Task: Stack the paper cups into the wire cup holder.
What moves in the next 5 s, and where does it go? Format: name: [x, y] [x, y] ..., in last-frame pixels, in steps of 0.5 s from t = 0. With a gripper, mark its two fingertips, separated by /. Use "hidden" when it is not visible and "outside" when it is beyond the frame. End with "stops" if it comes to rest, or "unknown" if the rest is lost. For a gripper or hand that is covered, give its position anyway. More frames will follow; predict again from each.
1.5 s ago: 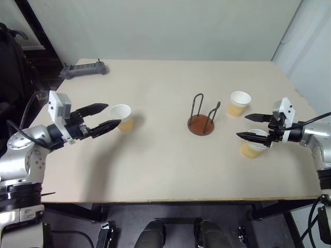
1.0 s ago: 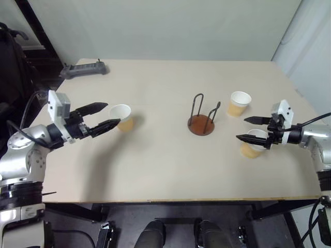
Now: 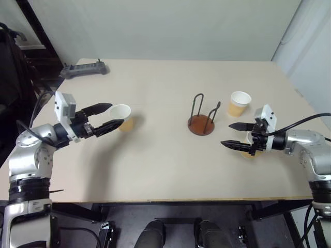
wire cup holder with round wooden base: [202, 118] [202, 118] [202, 118] [202, 118] [201, 117] [200, 118] [199, 119] [197, 123] [192, 130] [185, 133] [183, 136]
left gripper: [113, 105]/[125, 120] [114, 104]/[125, 119] [115, 103]/[126, 119] [115, 103]/[127, 118] [116, 102]/[127, 118] [116, 102]/[127, 118] [116, 102]/[128, 118] [117, 102]/[128, 118] [119, 101]/[129, 118] stops
right gripper: [229, 126]/[220, 142] [222, 121]/[212, 137] [215, 117]/[204, 131] [211, 114]/[198, 127] [204, 114]/[194, 126] [201, 115]/[193, 125] [199, 119]/[197, 122] [199, 123]/[197, 126] [197, 129]/[196, 132] [192, 131]/[191, 134] [191, 134]/[191, 137]

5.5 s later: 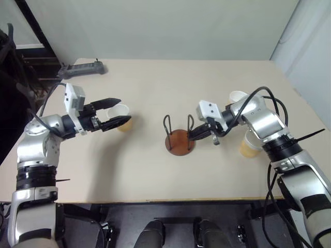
tan and white paper cup: [237, 103] [237, 103] [237, 103] [237, 103] hidden [238, 104] [237, 104] [234, 103] [229, 100] stops
left gripper: [122, 100]/[131, 117] [122, 100]/[132, 116] [122, 100]/[132, 116] [123, 100]/[133, 116] [128, 99]/[138, 115] [129, 100]/[139, 116] [128, 100]/[138, 116] [130, 103]/[139, 119] [141, 111]/[144, 131] [147, 114]/[147, 135] [148, 114]/[147, 135]
right gripper: [189, 135]/[188, 138] [186, 138]/[187, 141] [185, 134]/[188, 143] [194, 127]/[198, 142] [213, 103]/[213, 117] [228, 102]/[229, 111] [234, 102]/[234, 110] [234, 104]/[234, 108] [229, 105]/[229, 108] [233, 103]/[234, 107] [235, 98]/[236, 103]

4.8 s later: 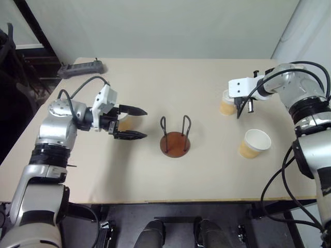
tan and white paper cup: [230, 102] [230, 102] [229, 102] [228, 101] [222, 94] [210, 85] [194, 88] [188, 98] [185, 108] [182, 114] [180, 123]
left gripper: [148, 114]/[147, 136] [147, 113]/[147, 134] [148, 112]/[147, 134] [149, 114]/[148, 136] [152, 115]/[151, 137] [157, 117]/[156, 138] [161, 119]/[160, 140] [159, 119]/[157, 140] stops
right gripper: [235, 99]/[236, 102] [234, 97]/[236, 105] [228, 99]/[228, 109] [228, 104]/[228, 109] [226, 97]/[227, 101] [222, 86]/[222, 91] [207, 89]/[207, 94] [201, 99]/[201, 104] [198, 109]/[198, 113] [195, 110]/[196, 117] [198, 102]/[203, 118]

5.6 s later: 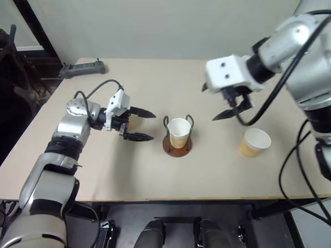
left gripper: [156, 117]/[154, 138] [144, 113]/[143, 134] [132, 107]/[131, 130] [119, 103]/[120, 126] [115, 116]/[113, 137] [119, 117]/[116, 138] [119, 118]/[115, 139] [118, 119]/[115, 139] [118, 119]/[115, 140] [118, 123]/[117, 134] [118, 127]/[119, 130]
right gripper: [202, 91]/[212, 120] [204, 90]/[212, 119] [199, 89]/[206, 118] [198, 86]/[203, 115] [200, 90]/[204, 117] [199, 92]/[204, 118] [200, 91]/[204, 117] [202, 91]/[205, 116] [203, 92]/[207, 118] [204, 95]/[209, 122] [205, 98]/[210, 126]

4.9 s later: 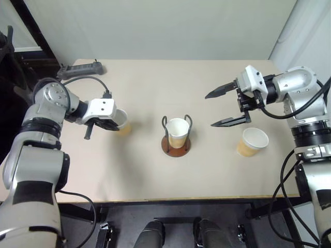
tan and white paper cup: [119, 122] [132, 107] [147, 89] [165, 73] [189, 74] [186, 94] [184, 101] [181, 108] [182, 120] [183, 130] [183, 130]
left gripper: [118, 127]/[119, 130] [131, 111]/[132, 115] [146, 92]/[148, 96] [165, 75]/[167, 81] [187, 76]/[188, 83] [183, 93]/[184, 100] [181, 101]/[181, 107] [178, 108]/[178, 114] [178, 114]/[173, 121] [185, 106]/[169, 127] [198, 85]/[186, 110]
right gripper: [205, 98]/[210, 126] [209, 98]/[215, 126] [214, 99]/[221, 126] [219, 100]/[226, 128] [222, 104]/[231, 132] [222, 105]/[231, 133] [222, 105]/[231, 133] [222, 105]/[230, 133] [220, 106]/[229, 134] [220, 106]/[230, 134] [237, 112]/[246, 138]

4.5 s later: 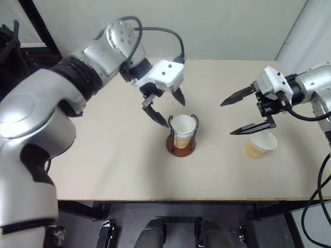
tan and white paper cup: [260, 144] [260, 144] [260, 144] [260, 144] [262, 144] [262, 144] [262, 144] [262, 144] [260, 143] [259, 142] [255, 131]
left gripper: [185, 106]/[169, 127] [198, 85]/[186, 110] [204, 81]/[194, 107] [203, 86]/[193, 112] [203, 88]/[193, 114] [204, 89]/[194, 115] [202, 89]/[192, 115] [201, 87]/[191, 113] [202, 85]/[192, 111] [187, 85]/[180, 109] [168, 90]/[164, 112]
right gripper: [220, 106]/[230, 134] [237, 112]/[246, 138] [252, 116]/[259, 140] [261, 112]/[268, 135] [262, 110]/[269, 135] [258, 131]/[269, 157] [259, 138]/[272, 164] [260, 141]/[270, 162] [262, 146]/[265, 155] [263, 146]/[263, 152] [260, 134]/[259, 140]

